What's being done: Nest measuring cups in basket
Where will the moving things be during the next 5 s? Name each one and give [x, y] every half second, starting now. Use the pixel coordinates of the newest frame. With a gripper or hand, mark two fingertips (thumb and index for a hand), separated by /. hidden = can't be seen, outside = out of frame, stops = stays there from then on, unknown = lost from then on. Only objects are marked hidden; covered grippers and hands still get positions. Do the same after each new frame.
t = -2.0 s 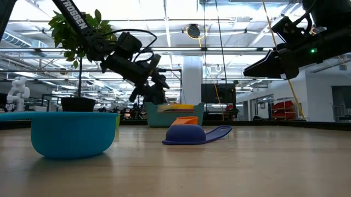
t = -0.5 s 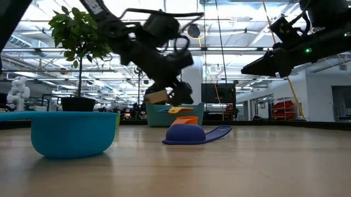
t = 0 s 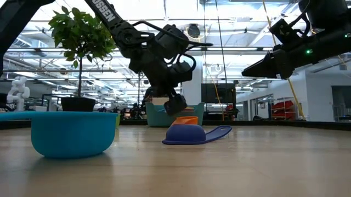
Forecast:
robot's left gripper: [174, 95]/[181, 109] [168, 89]/[174, 104] [165, 88]/[172, 95] [159, 98]/[165, 108] [160, 98]/[166, 106] [162, 103]/[166, 113] [159, 98]/[163, 109] [159, 96]/[164, 104] [163, 101]/[167, 107] [167, 94]/[169, 96] [169, 99]/[170, 103]

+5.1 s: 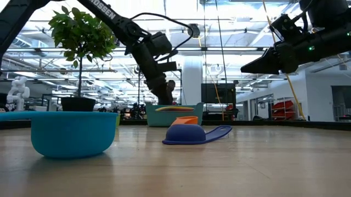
human hand: outside outside [13, 26]/[0, 36] [35, 43]/[0, 47] [48, 81]/[0, 71] [19, 60]/[0, 60] outside outside outside outside outside
robot's left gripper: [168, 100]/[169, 104] [171, 103]/[173, 106] [169, 104]/[171, 109] [169, 105]/[168, 108] [171, 111]/[169, 115] [169, 110]/[168, 115] [169, 111]/[168, 114] [174, 91]/[175, 95] [170, 83]/[171, 86] [164, 91]/[165, 94] [167, 99]/[168, 103]
robot's right gripper: [241, 68]/[242, 67] [241, 67]/[242, 66] [241, 68]/[242, 67] [241, 67]/[242, 66] [241, 67]/[241, 66] [241, 67]/[241, 66] [241, 68]/[242, 66] [240, 67]/[241, 66] [210, 59]/[214, 61] [193, 99]/[193, 99] [194, 104]/[194, 104]

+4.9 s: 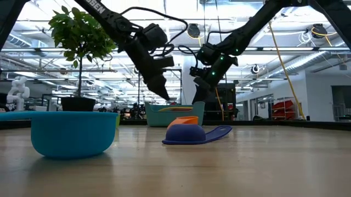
teal plastic basket: [175, 115] [175, 115] [176, 115] [176, 115] [177, 114] [179, 114] [180, 113] [181, 113] [181, 114] [183, 114] [187, 114]
yellow measuring cup: [177, 111] [177, 111] [177, 109] [174, 107] [172, 105] [171, 107] [171, 108] [171, 109] [173, 111] hidden hidden
human hand: outside outside outside [9, 7]/[0, 11] outside outside outside [21, 25]/[0, 30] outside outside outside
robot's left gripper: [167, 96]/[168, 100] [167, 102]/[168, 107] [166, 106]/[166, 111] [168, 103]/[168, 108] [166, 102]/[165, 108] [160, 100]/[161, 107] [159, 100]/[160, 106] [166, 102]/[166, 109] [166, 104]/[166, 111] [157, 76]/[160, 81] [152, 82]/[156, 86]
robot's right gripper: [194, 104]/[194, 104] [193, 104]/[193, 104] [190, 113]/[190, 113] [187, 111]/[187, 111] [186, 111]/[186, 111] [188, 109]/[188, 109] [192, 109]/[192, 109] [190, 110]/[190, 110] [189, 108]/[189, 108] [203, 96]/[203, 96] [208, 101]/[208, 101]

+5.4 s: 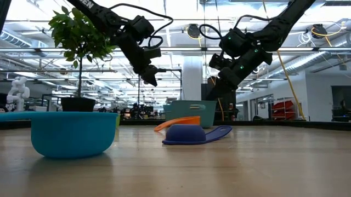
teal plastic basket: [190, 114] [186, 114] [182, 114] [179, 114] [175, 114] [172, 114] [170, 114] stops
robot's left gripper: [153, 82]/[157, 86] [153, 82]/[157, 86] [154, 82]/[158, 86] [154, 82]/[158, 86] [152, 83]/[156, 87] [152, 84]/[156, 87] [151, 84]/[155, 88] [138, 94]/[142, 97] [126, 97]/[130, 102] [120, 104]/[123, 109] [132, 108]/[135, 111]
robot's right gripper: [207, 100]/[207, 100] [202, 90]/[202, 90] [209, 105]/[209, 105] [211, 98]/[211, 98] [207, 101]/[207, 101] [202, 114]/[202, 114] [200, 108]/[200, 108] [202, 108]/[202, 108] [200, 96]/[200, 96] [198, 96]/[198, 96] [196, 95]/[196, 95]

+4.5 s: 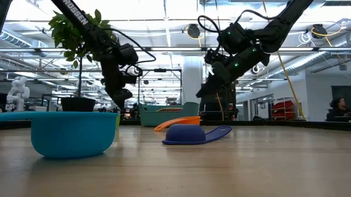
teal plastic basket: [169, 114] [169, 114] [178, 115] [179, 115] [179, 115] [177, 115] [176, 115] [174, 115] stops
yellow measuring cup: [171, 112] [171, 112] [180, 112] [181, 112] [182, 112] [180, 112] [178, 112] [176, 112] stops
red measuring cup: [172, 114] [172, 114] [182, 114] [182, 114] [183, 114] [181, 114] [179, 114] [177, 114] stops
robot's left gripper: [120, 104]/[123, 109] [132, 108]/[135, 111] [147, 107]/[149, 108] [137, 104]/[137, 103] [138, 93]/[135, 91] [155, 88]/[153, 88] [152, 101]/[152, 104] [149, 104]/[151, 109] [148, 98]/[150, 104] [139, 70]/[142, 74] [95, 71]/[93, 62]
robot's right gripper: [198, 96]/[198, 96] [196, 95]/[196, 95] [198, 99]/[198, 99] [210, 106]/[210, 106] [208, 111]/[208, 111] [200, 126]/[200, 126] [194, 127]/[194, 127] [194, 126]/[194, 126] [194, 122]/[194, 122] [209, 92]/[209, 92] [208, 73]/[208, 73]

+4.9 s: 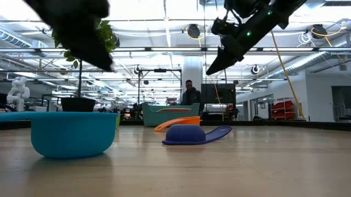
robot's left gripper: [112, 70]/[112, 64] [46, 82]/[41, 73] [59, 93]/[66, 91] [60, 115]/[74, 112] [78, 118]/[94, 113] [97, 122]/[110, 114] [99, 123]/[111, 113] [103, 120]/[110, 115] [98, 121]/[100, 120] [96, 120]/[96, 120] [100, 116]/[101, 115]
robot's right gripper: [208, 74]/[208, 74] [211, 73]/[211, 73] [218, 73]/[218, 73] [215, 62]/[215, 62] [207, 61]/[207, 61] [208, 66]/[208, 66] [208, 67]/[208, 67] [208, 66]/[208, 66] [208, 65]/[208, 65] [208, 66]/[208, 66] [209, 71]/[209, 71]

